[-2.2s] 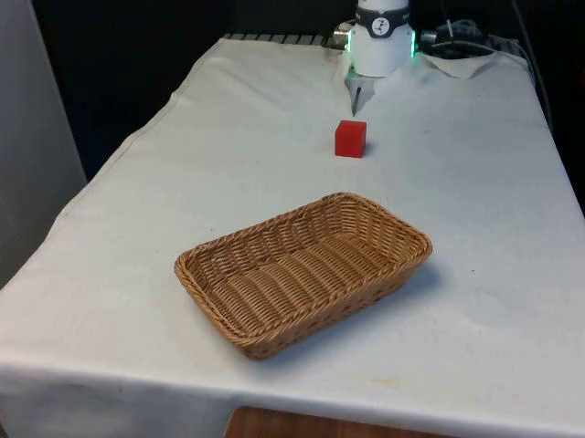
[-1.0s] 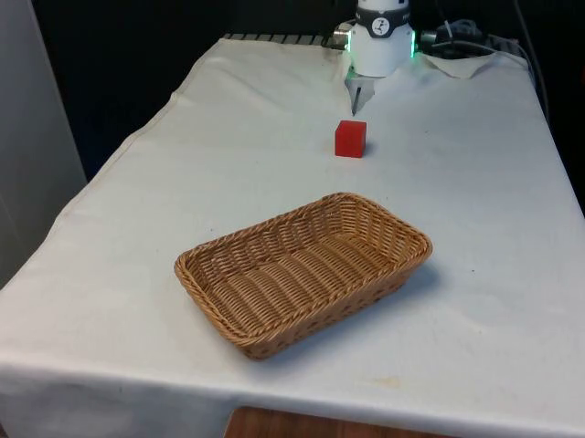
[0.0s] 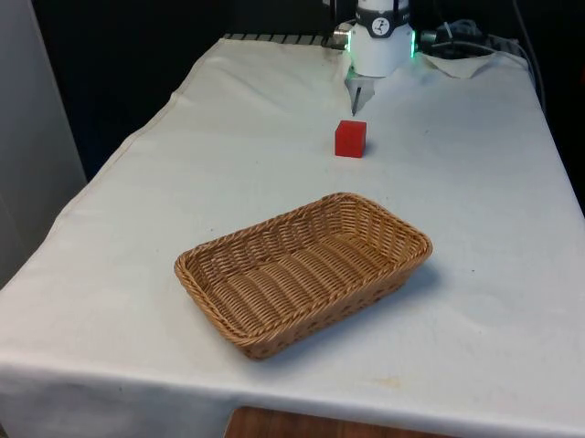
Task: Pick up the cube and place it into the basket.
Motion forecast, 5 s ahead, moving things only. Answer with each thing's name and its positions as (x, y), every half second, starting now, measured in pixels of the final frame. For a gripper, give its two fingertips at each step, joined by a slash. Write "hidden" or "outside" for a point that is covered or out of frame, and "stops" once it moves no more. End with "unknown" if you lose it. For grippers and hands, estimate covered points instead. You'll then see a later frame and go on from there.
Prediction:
black two-finger gripper: (334, 24)/(396, 26) (335, 44)/(394, 47) (336, 64)/(393, 68) (336, 83)/(391, 88) (336, 101)/(389, 106) (334, 113)/(386, 119) (332, 124)/(384, 130) (328, 127)/(378, 134) (322, 130)/(372, 138) (319, 134)/(368, 142) (324, 137)/(366, 143)

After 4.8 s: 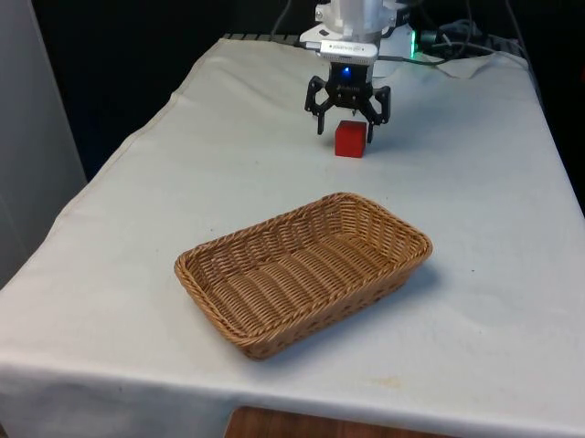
red cube: (350, 139) (346, 139) (344, 130) (342, 121) (341, 112) (340, 99) (339, 89) (339, 80) (346, 95) (341, 127) (328, 167)
black two-finger gripper: (320, 134)/(369, 142) (330, 141)/(361, 145) (328, 132)/(360, 137) (325, 123)/(359, 128) (323, 114)/(357, 120) (320, 102)/(357, 107) (318, 92)/(358, 97) (317, 84)/(360, 89) (322, 99)/(367, 104) (316, 131)/(363, 137) (302, 170)/(349, 178)

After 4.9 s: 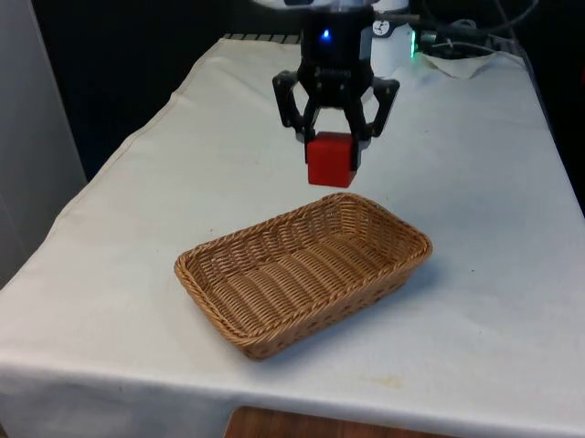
red cube: (333, 160) (309, 197) (301, 232) (304, 249) (308, 261) (309, 264) stops
black two-finger gripper: (307, 162)/(354, 171) (283, 199)/(330, 206) (277, 235)/(323, 244) (281, 249)/(326, 258) (285, 262)/(329, 271) (287, 264)/(331, 274) (278, 257)/(342, 270) (274, 251)/(345, 266) (271, 231)/(342, 244) (268, 207)/(339, 219) (267, 185)/(337, 195)

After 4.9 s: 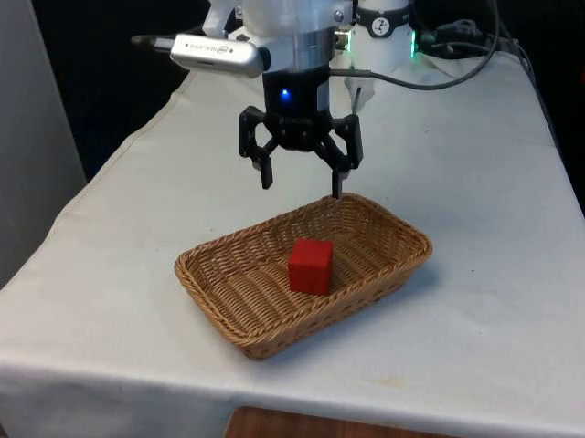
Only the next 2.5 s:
black two-finger gripper: (266, 188)/(336, 198) (269, 173)/(337, 181) (272, 158)/(338, 164) (275, 143)/(339, 147) (282, 131)/(345, 133) (286, 123)/(349, 124)

